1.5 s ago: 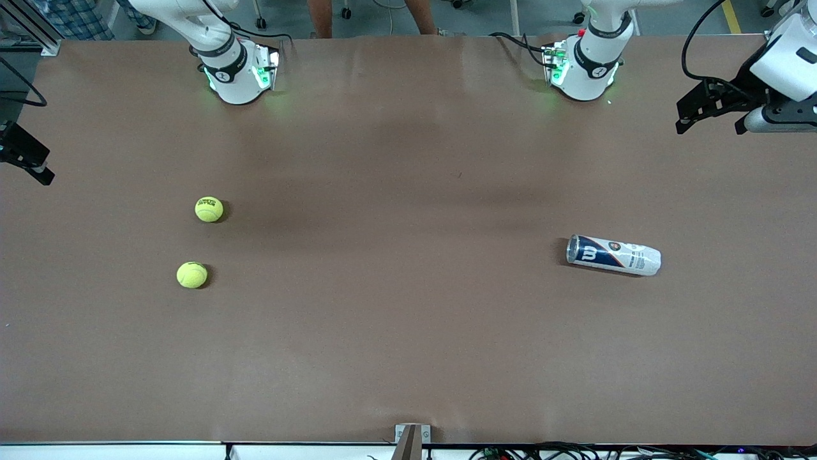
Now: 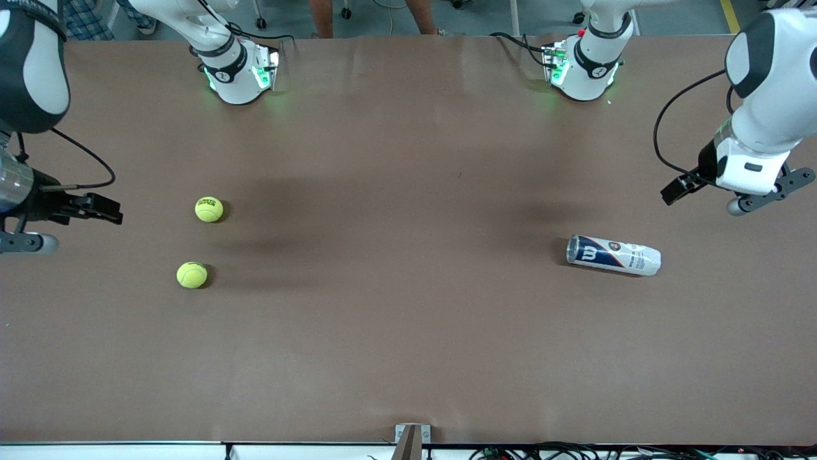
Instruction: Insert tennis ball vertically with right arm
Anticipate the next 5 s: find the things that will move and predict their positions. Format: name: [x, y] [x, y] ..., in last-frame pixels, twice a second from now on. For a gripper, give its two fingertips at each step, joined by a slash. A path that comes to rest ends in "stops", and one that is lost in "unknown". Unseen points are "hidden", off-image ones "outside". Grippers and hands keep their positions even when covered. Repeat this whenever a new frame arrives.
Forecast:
yellow tennis ball: [192, 275] [192, 275] [192, 275] [192, 275] [192, 275] [192, 275] [192, 275] [193, 273] [195, 271] [206, 264] [251, 240]
white and blue tennis ball can: [614, 256] [614, 256] [614, 256] [614, 256] [614, 256] [614, 256] [614, 256] [571, 259] [526, 262] [484, 262] [450, 249]
robot's left gripper: [667, 202]/[705, 183] [653, 247]/[673, 216] [627, 274]/[638, 242] [623, 277]/[631, 244] [620, 274]/[626, 242] [613, 272]/[617, 244] [613, 270]/[617, 248] [578, 281]/[583, 259] [532, 287]/[536, 262] [478, 283]/[482, 258] [438, 268]/[444, 243]
robot's right gripper: [71, 220]/[120, 219] [98, 242]/[143, 241] [110, 256]/[154, 255] [135, 271]/[174, 270] [152, 276]/[189, 275] [163, 278]/[199, 277] [170, 277]/[204, 276] [173, 277]/[205, 276] [180, 276]/[203, 276] [186, 269]/[210, 267] [231, 243]/[258, 246]

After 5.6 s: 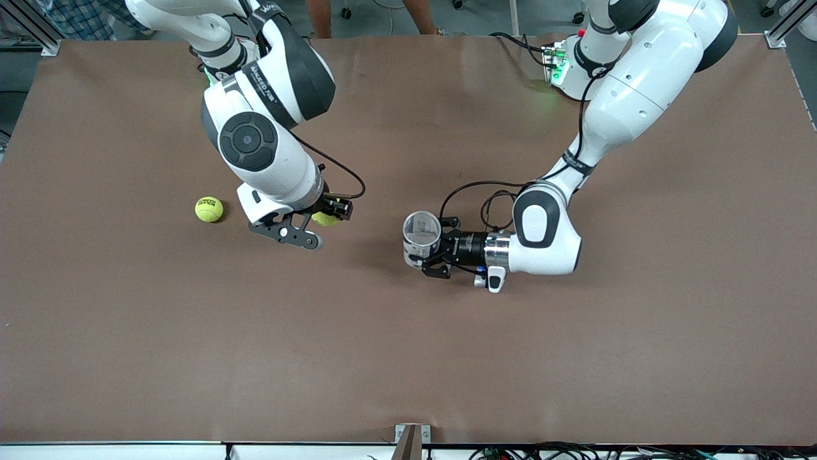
yellow tennis ball: [325, 212] [353, 201] [380, 211] [391, 220] [395, 226] [400, 228] [405, 232] [409, 237] stops
robot's right gripper: [314, 207]/[341, 215] [342, 192]/[368, 203] [376, 203]/[401, 215] [382, 215]/[406, 228] [387, 221]/[410, 233] [390, 222]/[413, 234] [388, 219]/[422, 235] [364, 219]/[399, 236] [252, 213]/[293, 223] [188, 207]/[227, 209] [176, 206]/[212, 207]

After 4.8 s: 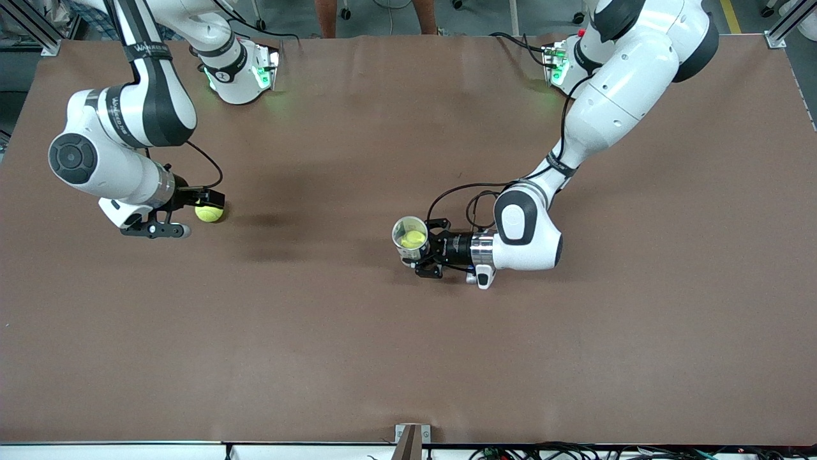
yellow tennis ball: [209, 210] [209, 210] [209, 210] [209, 210] [209, 210] [218, 208] [273, 216] [329, 224] [383, 233] [398, 235] [405, 235]
robot's right gripper: [183, 204]/[219, 205] [165, 211]/[200, 211] [177, 216]/[209, 216] [190, 217]/[221, 216] [198, 208]/[224, 208] [208, 206]/[228, 205] [224, 196]/[249, 197] [311, 206]/[336, 212] [377, 228]/[400, 236] [389, 230]/[412, 238] [396, 231]/[419, 238]

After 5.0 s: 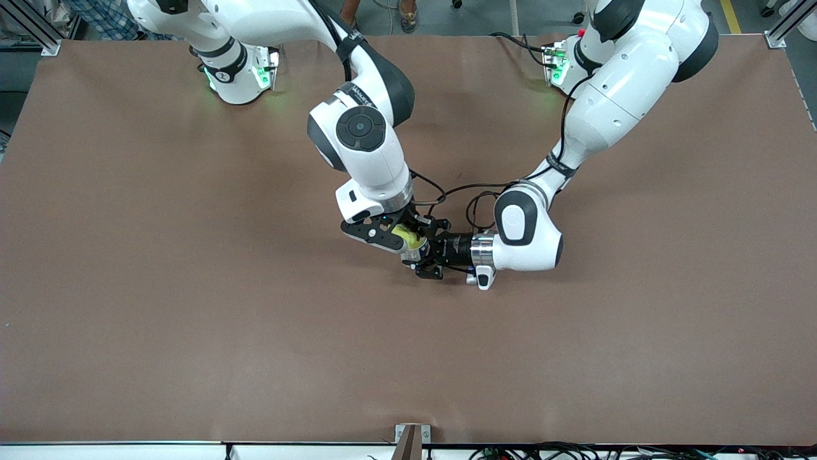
robot's left gripper: [401, 261]/[406, 235] [401, 261]/[406, 235] [401, 261]/[406, 235] [402, 260]/[407, 234] [405, 265]/[411, 232] [414, 269]/[419, 236] [423, 271]/[427, 238] [426, 268]/[431, 235] [432, 269]/[439, 237] [460, 275]/[471, 243] [565, 270]/[585, 237]
robot's right gripper: [396, 231]/[419, 238] [391, 226]/[428, 237] [381, 223]/[418, 236] [295, 196]/[338, 208] [171, 176]/[217, 182] [83, 171]/[131, 171] [47, 181]/[101, 177] [19, 180]/[76, 176] stops

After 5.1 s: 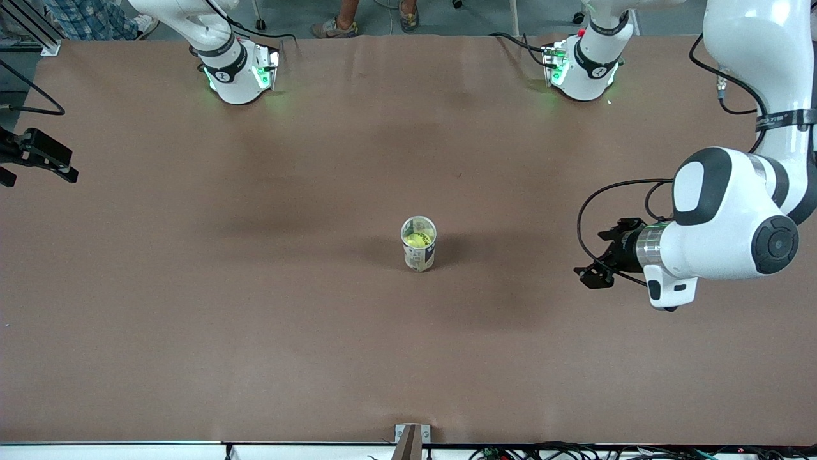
robot's left gripper: [576, 271]/[598, 238] [617, 261]/[651, 240] [654, 225]/[698, 216] [640, 204]/[690, 207] [652, 188]/[704, 192] [647, 171]/[697, 174] [651, 157]/[702, 160] [667, 146]/[720, 147] [681, 142]/[736, 142] stops

